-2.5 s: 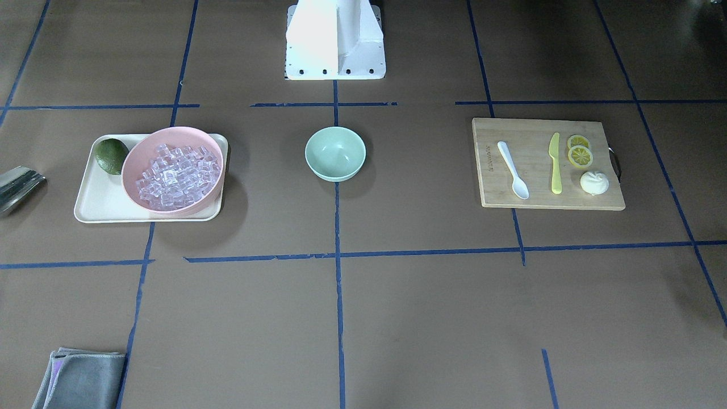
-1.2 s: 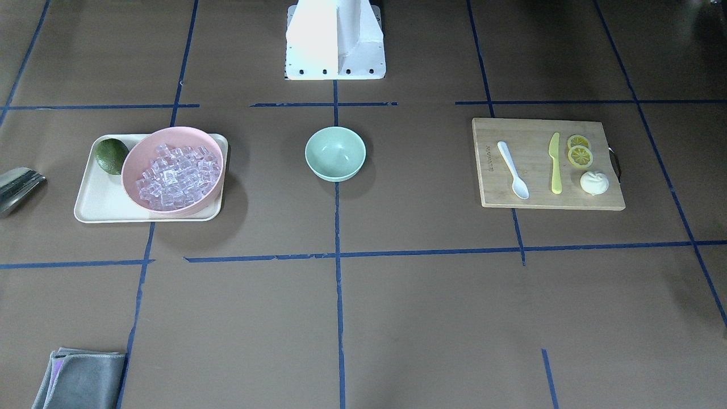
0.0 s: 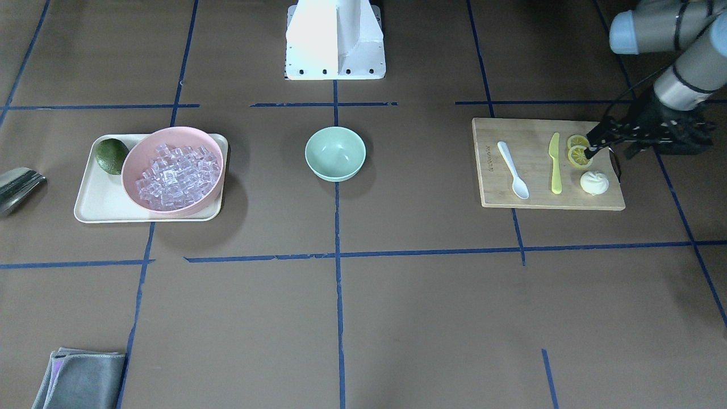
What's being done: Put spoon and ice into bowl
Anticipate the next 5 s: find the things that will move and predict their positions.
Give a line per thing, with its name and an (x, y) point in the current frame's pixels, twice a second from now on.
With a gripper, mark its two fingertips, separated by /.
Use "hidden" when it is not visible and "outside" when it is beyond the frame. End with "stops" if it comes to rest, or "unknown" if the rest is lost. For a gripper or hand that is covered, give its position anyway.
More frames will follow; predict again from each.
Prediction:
white plastic spoon: (513, 173) (513, 173) (513, 173) (512, 173) (511, 173) (493, 169) (471, 164) (447, 159) (405, 154) (363, 149) (344, 147)
robot's left gripper: (630, 165)/(592, 165) (549, 169)/(513, 171) (537, 175)/(502, 177) (529, 175)/(500, 176) (519, 176)/(504, 176) (513, 174)/(507, 175) (505, 170)/(498, 169) (453, 163)/(446, 159) (391, 143)/(385, 138) (359, 149)/(354, 144) (357, 148)/(346, 137)

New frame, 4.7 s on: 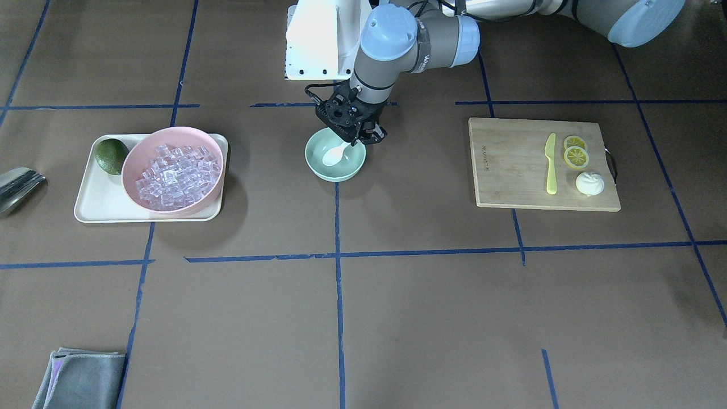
robot's left gripper: (356, 148)/(350, 143) (362, 150)/(343, 132) (414, 162)/(379, 140) (524, 175)/(480, 161) (655, 173)/(606, 163) outside/(720, 130) outside outside outside stops
robot's right gripper: outside outside outside outside outside outside outside (49, 145)/outside (131, 147)/(82, 159) (173, 162)/(126, 173) (185, 168)/(142, 179)

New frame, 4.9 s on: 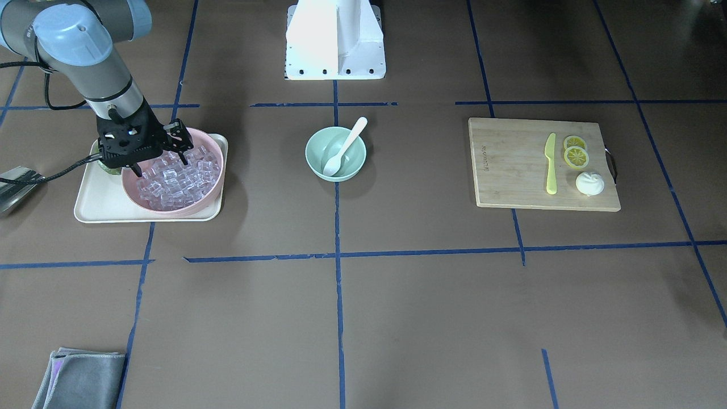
clear ice cube: (171, 175) (171, 175) (171, 175) (172, 175) (174, 175) (192, 173) (250, 165) (288, 164) (314, 168) (336, 172) (336, 172)
robot's right gripper: (183, 166)/(139, 177) (185, 172)/(146, 181) (185, 174)/(153, 183) (182, 177)/(154, 184) (176, 180)/(163, 183) (197, 177)/(185, 180) (270, 168)/(258, 168) (337, 163)/(327, 161) (346, 162)/(336, 160) (352, 163)/(329, 158) (352, 163)/(310, 155)

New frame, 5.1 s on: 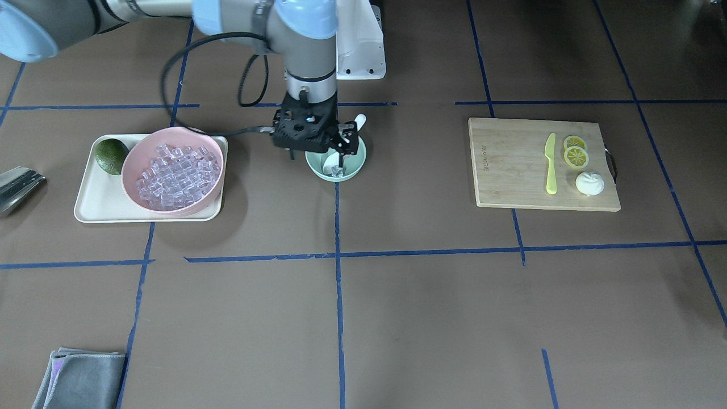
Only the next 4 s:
robot's right gripper: (342, 168)/(297, 161) (238, 208)/(184, 207) (49, 228)/outside outside outside outside stops

